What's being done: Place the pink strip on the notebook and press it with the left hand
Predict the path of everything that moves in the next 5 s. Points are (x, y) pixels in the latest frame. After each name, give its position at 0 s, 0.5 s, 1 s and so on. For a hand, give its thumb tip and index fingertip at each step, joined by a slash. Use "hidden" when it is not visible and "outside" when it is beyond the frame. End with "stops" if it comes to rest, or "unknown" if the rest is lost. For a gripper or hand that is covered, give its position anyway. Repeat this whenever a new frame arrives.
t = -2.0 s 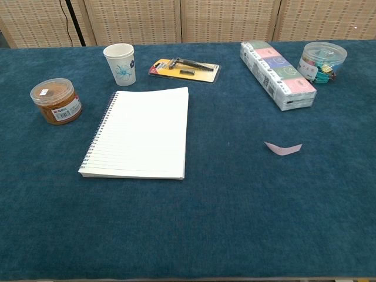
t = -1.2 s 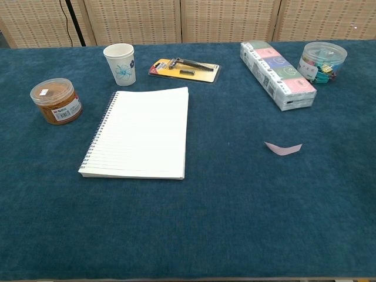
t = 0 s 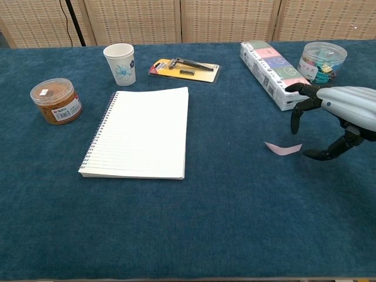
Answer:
pink paper strip: (283, 150) (283, 150) (283, 150) (283, 150) (283, 149) (276, 144) (237, 127) (184, 124) (162, 130) (146, 136) (142, 145)
right robot hand: (304, 153)/(294, 133) (292, 155)/(285, 140) (292, 153)/(288, 143) (291, 153)/(289, 145) (289, 151)/(289, 146) (281, 147)/(282, 142) (244, 129)/(244, 125) (192, 126)/(190, 121) (170, 131)/(169, 127) (156, 136)/(154, 133) (151, 142)/(142, 132)

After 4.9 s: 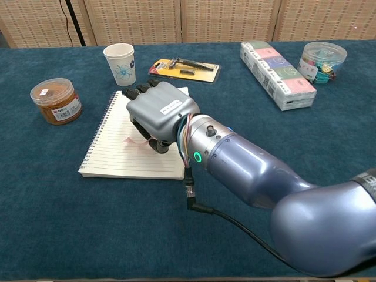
pink paper strip: (142, 143) (146, 150) stops
left robot hand: outside outside outside outside outside (11, 157)/(78, 84) (36, 170)/(97, 107) (77, 170)/(107, 125) (101, 167)/(112, 135) (117, 169)/(122, 139) (135, 173)/(137, 142)
right robot hand: (151, 142)/(149, 139) (153, 140)/(121, 106) (178, 113)/(143, 75) (258, 77)/(225, 21) (346, 72)/(351, 0) outside outside outside outside outside outside

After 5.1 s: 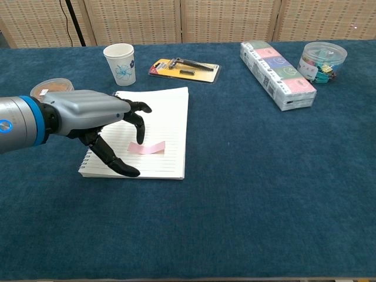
left robot hand: (139, 174)/(140, 143) (140, 178)/(141, 146) (137, 184)/(139, 151) (132, 183)/(134, 150) (128, 184)/(131, 151) (125, 184)/(129, 151) (125, 186)/(128, 152) (122, 185)/(127, 150) (122, 190)/(129, 153) (120, 185)/(126, 150) (120, 187)/(129, 150)

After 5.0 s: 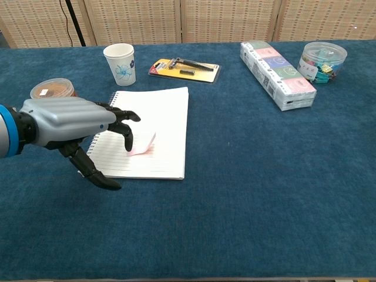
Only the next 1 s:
left robot hand: (120, 187)/(129, 150) (61, 120)/(88, 49) outside

